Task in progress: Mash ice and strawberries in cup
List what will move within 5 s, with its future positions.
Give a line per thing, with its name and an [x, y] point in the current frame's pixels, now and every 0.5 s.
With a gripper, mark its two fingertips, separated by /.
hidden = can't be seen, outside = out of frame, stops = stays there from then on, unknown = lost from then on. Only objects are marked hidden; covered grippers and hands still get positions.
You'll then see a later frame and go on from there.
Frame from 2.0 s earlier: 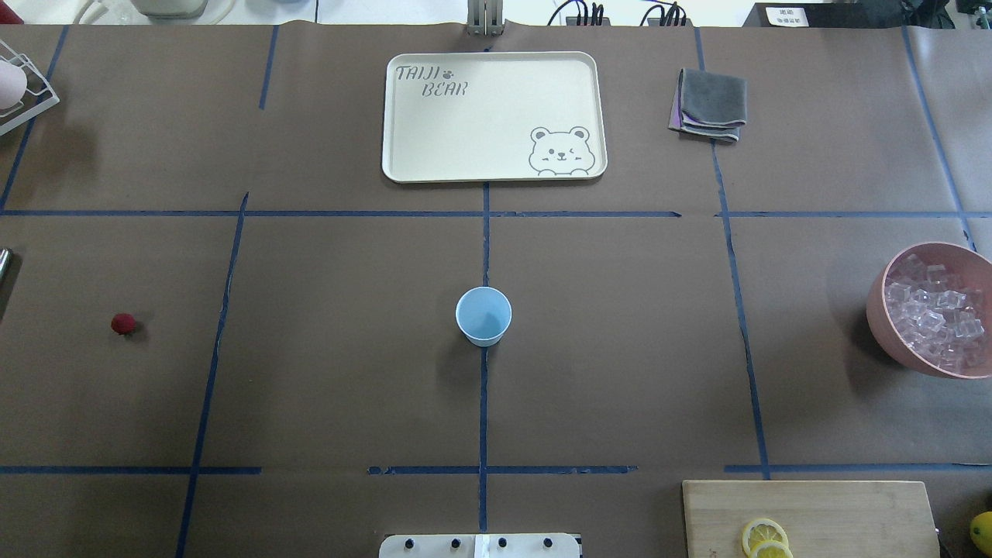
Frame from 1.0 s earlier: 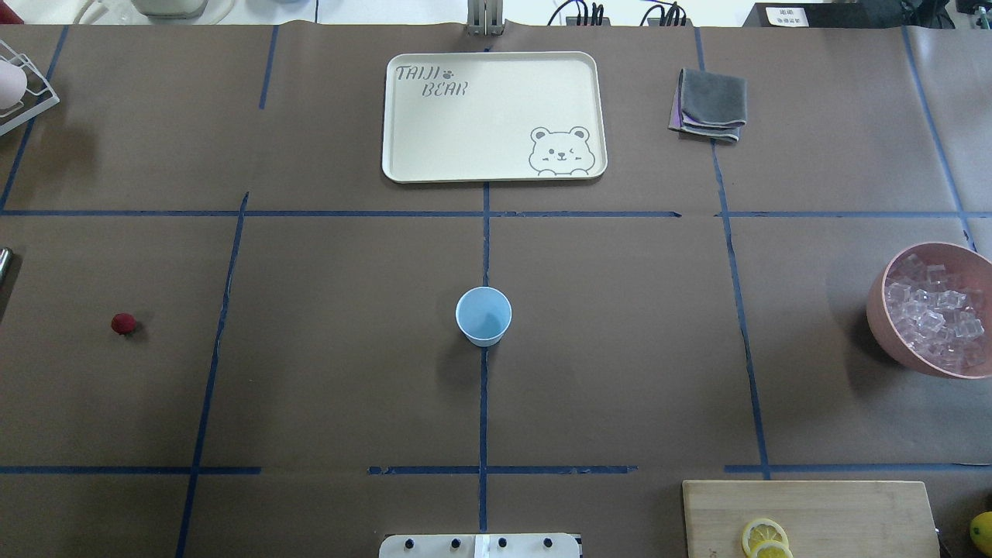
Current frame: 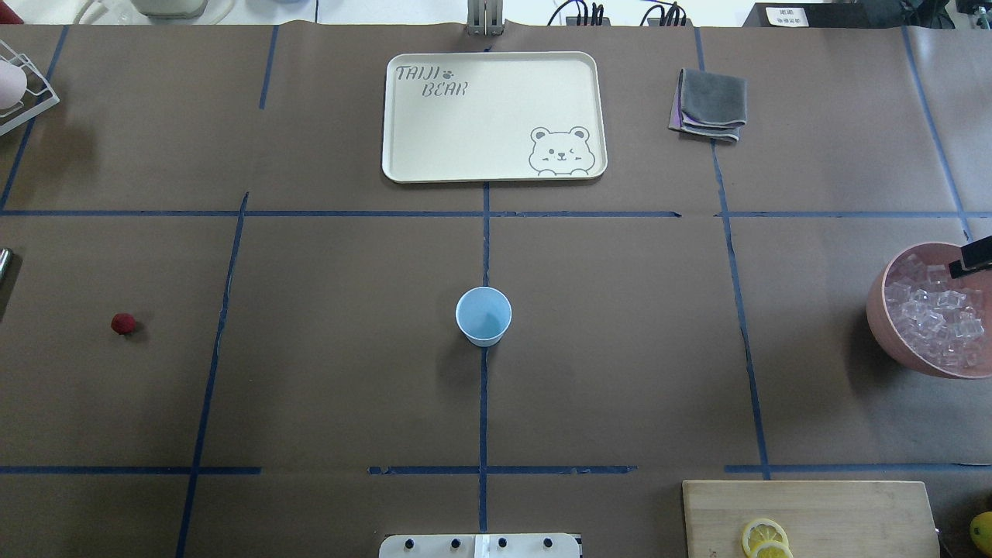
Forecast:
clear ice cube: [950, 301] [950, 301] [950, 301] [951, 302] [952, 303] [952, 283] [890, 239] [689, 249] [552, 287] [522, 304] [491, 321]
robot's right gripper: [955, 271]/outside [928, 295]/[987, 305] [928, 297]/[985, 306] [933, 299]/[978, 307] [942, 301]/[963, 305] [944, 280]/[962, 283] [880, 230]/[896, 234] [678, 240]/[693, 248] [516, 287]/[530, 296] [482, 300]/[496, 309] [469, 287]/[509, 313]

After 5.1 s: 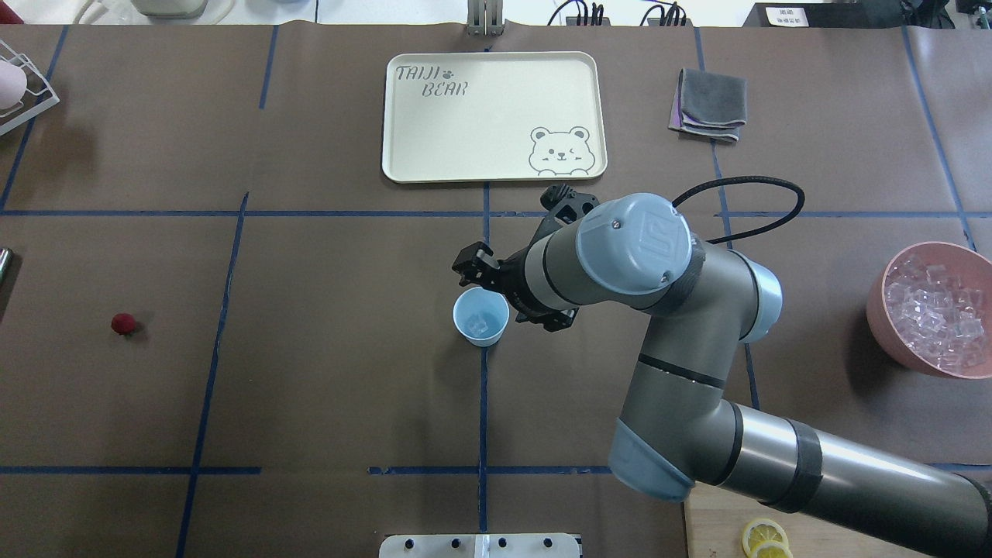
robot's right gripper: [471, 281]/[517, 311] [610, 229]/[663, 263] [827, 249]/[885, 276] [925, 284]/[983, 318] [939, 288]/outside [944, 292]/outside [941, 300]/outside [941, 302]/outside [940, 300]/outside [940, 304]/outside [943, 310]/[988, 341]

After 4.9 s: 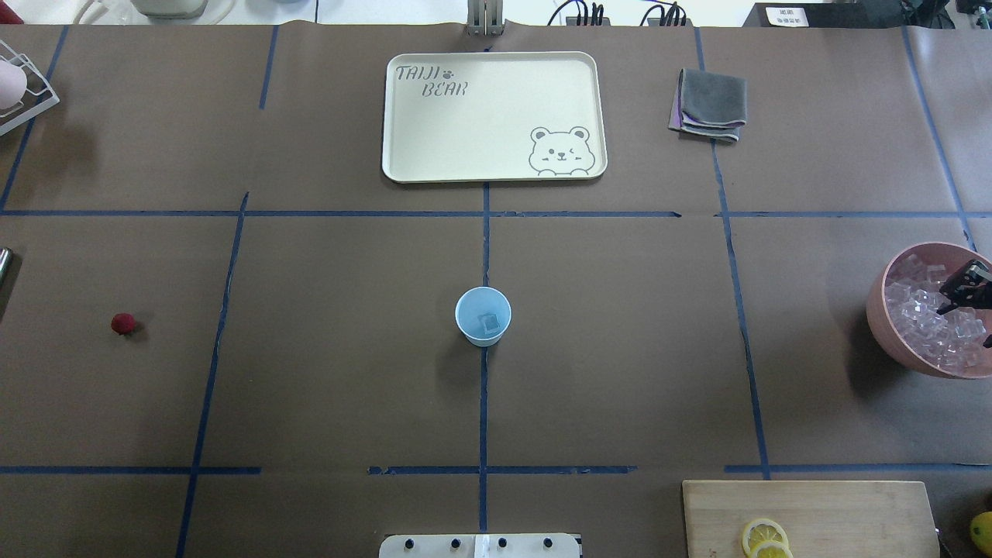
clear ice cube: [969, 329] [965, 321] [959, 312] [871, 270] [731, 270] [566, 303] [491, 311] [482, 317] stops
robot's right gripper: [943, 310]/[988, 341] [952, 319]/[971, 332] [950, 305]/[969, 318] [884, 257]/[902, 268] [716, 264]/[734, 273] [553, 295]/[572, 305] [486, 302]/[504, 311] [480, 303]/[503, 315] [476, 276]/[525, 304] [625, 237]/[683, 272] [796, 247]/[859, 273]

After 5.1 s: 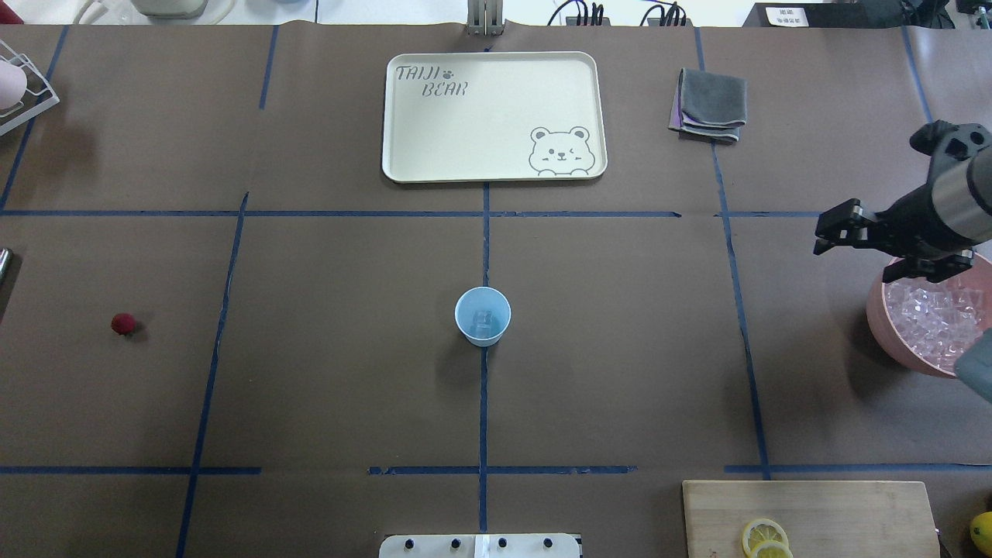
clear ice cube: [930, 322] [930, 322] [930, 322] [930, 322] [930, 322] [930, 322] [933, 326] [928, 315] [846, 271] [665, 264] [515, 291]
robot's right gripper: [817, 249]/[880, 275] [898, 273]/[963, 296] [909, 281]/[970, 304] [911, 295]/[967, 316] [912, 305]/[963, 325] [911, 313]/[959, 331] [916, 318]/[948, 330] [918, 314]/[936, 321] [850, 263]/[867, 272] [633, 254]/[648, 265] [494, 281]/[509, 292]

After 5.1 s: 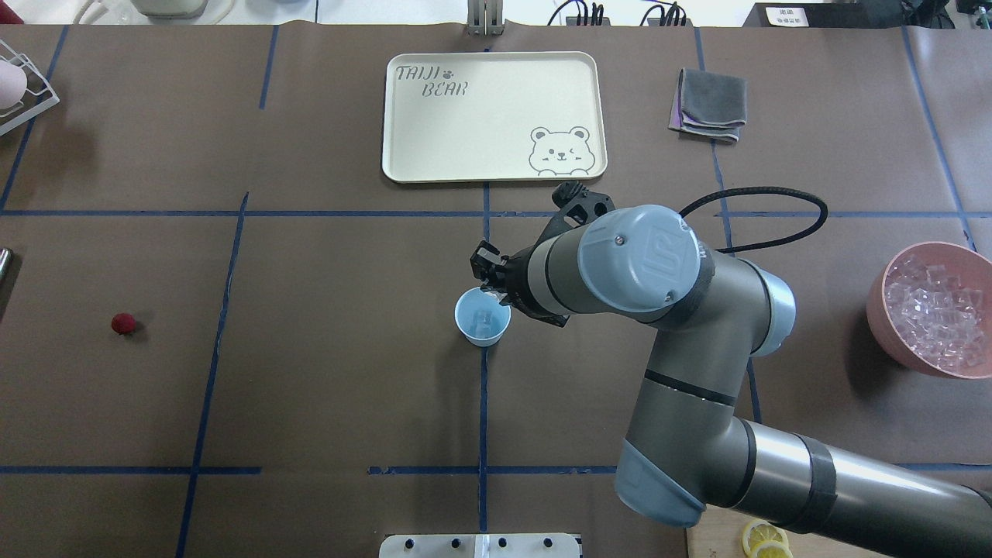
clear ice cube: [493, 295] [486, 312] [488, 321] stops
red strawberry: [124, 324] [124, 324] [124, 324] [124, 324] [124, 324] [124, 324] [124, 324] [144, 322] [252, 295] [350, 285] [409, 298]
robot's left gripper: outside outside outside [7, 283]/[73, 284] [86, 315]/[144, 315] [98, 324]/[156, 326] [102, 327]/[153, 329] [134, 330]/[153, 331] [246, 289]/[264, 286] [393, 294]/[412, 289] [472, 321]/[491, 316]
robot's right gripper: [488, 285]/[503, 296] [478, 297]/[498, 311] [488, 257]/[537, 293] [647, 169]/[702, 213] [704, 169]/[762, 207] [708, 169]/[765, 207] [708, 169]/[765, 207] [708, 167]/[766, 205] [722, 159]/[779, 198] [739, 159]/[796, 199] [743, 162]/[800, 202]

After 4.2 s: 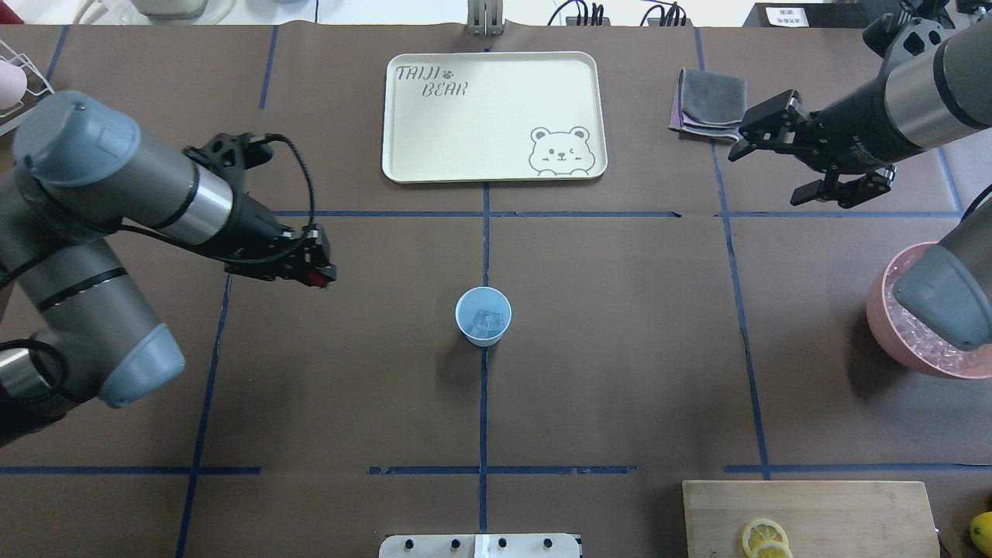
red strawberry: [318, 277] [377, 291] [436, 304] [485, 314] stops
robot's left gripper: [317, 283]/[335, 279] [440, 307]/[459, 302] [481, 323]/[501, 319] [482, 315]/[501, 311] [476, 311]/[505, 304] [435, 289]/[489, 275] [315, 243]/[365, 231] [127, 211]/[174, 206] [10, 218]/[64, 217] outside/[30, 245] outside/[18, 261]
robot's right gripper: [732, 157]/[789, 197] [741, 161]/[798, 201] [743, 163]/[800, 203] [743, 164]/[800, 204] [742, 164]/[800, 204] [748, 167]/[806, 206] [766, 172]/[824, 209] stops

